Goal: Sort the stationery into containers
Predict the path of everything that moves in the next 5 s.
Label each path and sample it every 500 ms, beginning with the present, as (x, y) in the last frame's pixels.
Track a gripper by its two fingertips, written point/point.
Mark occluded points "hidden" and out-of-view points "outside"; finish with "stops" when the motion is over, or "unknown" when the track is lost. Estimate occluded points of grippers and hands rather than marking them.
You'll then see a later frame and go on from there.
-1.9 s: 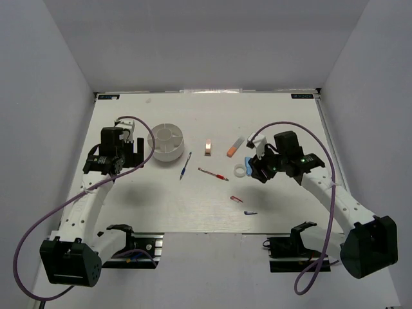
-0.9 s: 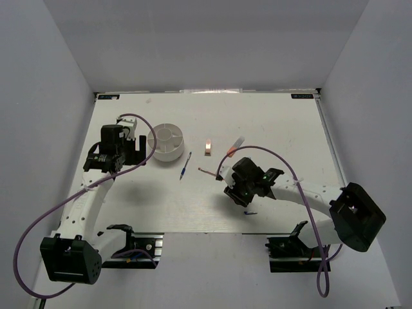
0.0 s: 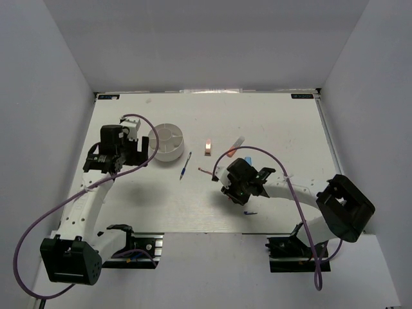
red pen cap: hidden (229, 197) (207, 176) (200, 176) (192, 177) (188, 183) (186, 194) (180, 187) (176, 186) stops
robot's left gripper: (126, 154)/(146, 157) (146, 151)/(161, 163) (172, 168)/(174, 180) (175, 165)/(176, 175) (177, 170)/(178, 176) (175, 170)/(176, 185) (174, 174)/(173, 188) (174, 177)/(172, 191) (175, 178)/(173, 190) (175, 180)/(174, 190) (175, 185)/(175, 186)
robot's right gripper: (234, 201)/(235, 199) (229, 199)/(229, 198) (206, 179)/(207, 177) (199, 176)/(200, 174) (191, 176)/(191, 174) (188, 185)/(188, 184) (186, 196)/(186, 195) (178, 188)/(178, 187) (175, 188)/(175, 187) stops

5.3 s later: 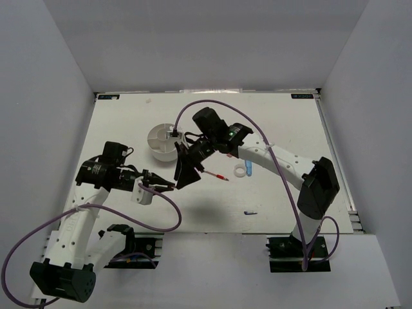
red pen: (214, 174) (214, 174) (214, 174) (213, 175) (213, 175) (213, 176) (214, 125) (212, 95) (206, 82) (197, 66) (189, 49)
red pen cap: (173, 187) (176, 184) (178, 175) (179, 171) (179, 171) (179, 171) (180, 160) (177, 137) (171, 122) (166, 113) (162, 104)
robot's left gripper: (175, 186)/(174, 187) (175, 182)/(175, 183) (175, 171)/(176, 173) (176, 168)/(176, 169) (176, 169)/(176, 170) (177, 169)/(177, 170) (177, 164)/(177, 166) (173, 136)/(174, 136) (171, 131)/(171, 132) (162, 109)/(162, 109) (159, 104)/(158, 104)
robot's right gripper: (176, 186)/(174, 179) (208, 160)/(208, 158) (210, 174)/(211, 172) (210, 173)/(212, 170) (211, 176)/(212, 174) (215, 177)/(215, 176) (205, 153)/(205, 153) (212, 97)/(212, 97) (208, 78)/(208, 78) (197, 55)/(197, 55) (188, 52)/(188, 52)

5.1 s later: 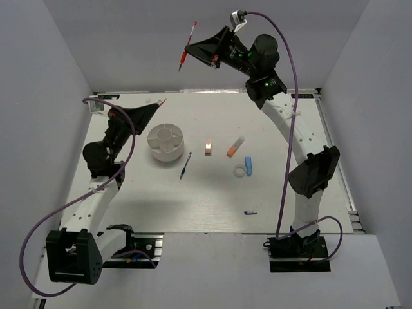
red pen: (187, 46) (167, 57) (162, 57) (156, 60) (156, 59) (156, 60) (156, 63) (157, 61) (157, 64) stops
red pen cap: (161, 102) (153, 90) (150, 88) (151, 88) (151, 88) (151, 88) (151, 88) (151, 89) (151, 89) (151, 89) (149, 87)
robot's left gripper: (157, 103)/(156, 103) (146, 89)/(146, 89) (145, 88)/(145, 88) (145, 89)/(145, 89) (145, 89)/(145, 89) (145, 89)/(145, 89) (145, 89)/(145, 89) (146, 89)/(146, 89) (146, 90)/(146, 90) (146, 90)/(146, 89) (144, 87)/(144, 87)
robot's right gripper: (185, 48)/(185, 48) (165, 59)/(165, 59) (162, 57)/(162, 57) (155, 61)/(155, 61) (155, 60)/(155, 60) (155, 62)/(155, 62) (155, 64)/(155, 64) (156, 63)/(156, 63) (156, 65)/(156, 65) stops

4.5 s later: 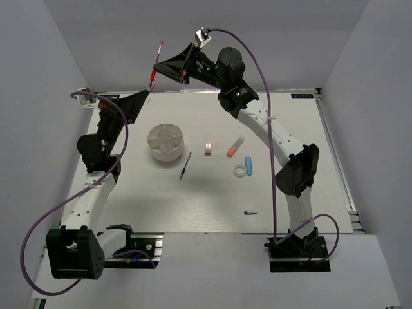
red pen: (155, 64) (155, 64) (152, 63) (152, 62) (152, 62) (152, 63) (153, 63) (154, 64) (149, 85) (155, 89) (181, 89)
red pen cap: (151, 89) (149, 87) (145, 82) (143, 80) (144, 80) (145, 80) (145, 80) (145, 80) (143, 105) (150, 110) (176, 110)
robot's left gripper: (146, 90)/(146, 90) (144, 88)/(144, 88) (138, 82)/(138, 81) (139, 82)/(139, 81) (140, 82)/(140, 81) (141, 82)/(141, 81) (142, 82)/(142, 82) (142, 82)/(142, 82) (146, 86)/(145, 86) (147, 89)/(146, 87) (147, 97)/(152, 96)
robot's right gripper: (154, 67)/(154, 67) (153, 66)/(153, 66) (149, 65)/(149, 65) (148, 66)/(148, 66) (149, 66)/(149, 66) (149, 66)/(149, 66) (150, 67)/(150, 67) (150, 67)/(150, 67) (146, 87)/(146, 87) (150, 90)/(150, 90) (180, 84)/(180, 84)

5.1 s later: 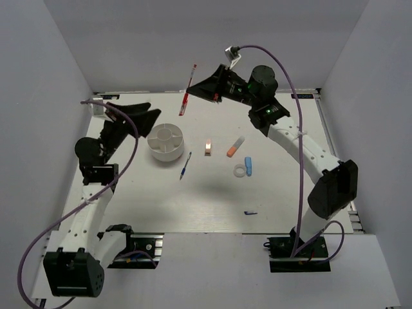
red pen: (188, 89) (193, 125) (186, 143) (177, 154) (170, 155) (169, 155) (169, 152) (169, 124) (164, 119) (161, 125) (162, 130)
red pen cap: (183, 109) (192, 143) (188, 160) (179, 169) (173, 170) (173, 168) (173, 161) (166, 115) (160, 108) (158, 114) hidden
robot's left gripper: (149, 103)/(159, 108) (159, 155)/(166, 171) (169, 165)/(173, 174) (174, 170)/(176, 176) (177, 172)/(178, 176) (178, 172)/(178, 173) (176, 166)/(177, 167) (168, 101)/(168, 101) (159, 101)/(160, 101) (156, 102)/(157, 102) (160, 115)/(161, 115)
robot's right gripper: (186, 90)/(186, 90) (193, 131)/(193, 131) (186, 142)/(186, 142) (174, 153)/(174, 153) (168, 154)/(168, 154) (168, 154)/(168, 155) (188, 126)/(194, 134) (207, 119)/(212, 123) (212, 124)/(218, 122) (217, 133)/(221, 132) (238, 164)/(239, 161)

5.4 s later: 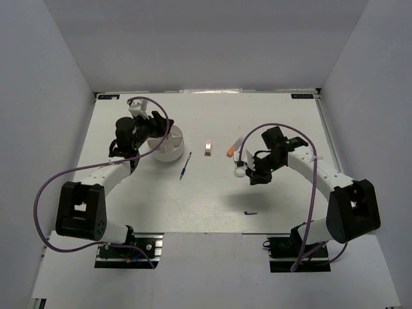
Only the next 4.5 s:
blue pen cap: (250, 213) (250, 213) (250, 213) (249, 214) (224, 182) (197, 148) (188, 145) (186, 145) stops
robot's left gripper: (160, 119)/(173, 120) (163, 116)/(177, 119) (163, 123)/(177, 129) (162, 125)/(176, 131) (168, 134)/(175, 135) (169, 135)/(172, 134) (173, 134)/(176, 133) (179, 138)/(181, 136) (183, 140)/(184, 139) (183, 139)/(183, 139)
robot's right gripper: (250, 184)/(250, 181) (253, 206)/(251, 201) (250, 214)/(248, 210) (249, 215)/(249, 214) (227, 192)/(227, 192) (197, 146)/(197, 146) (188, 142)/(188, 142) (185, 144)/(185, 144) stops

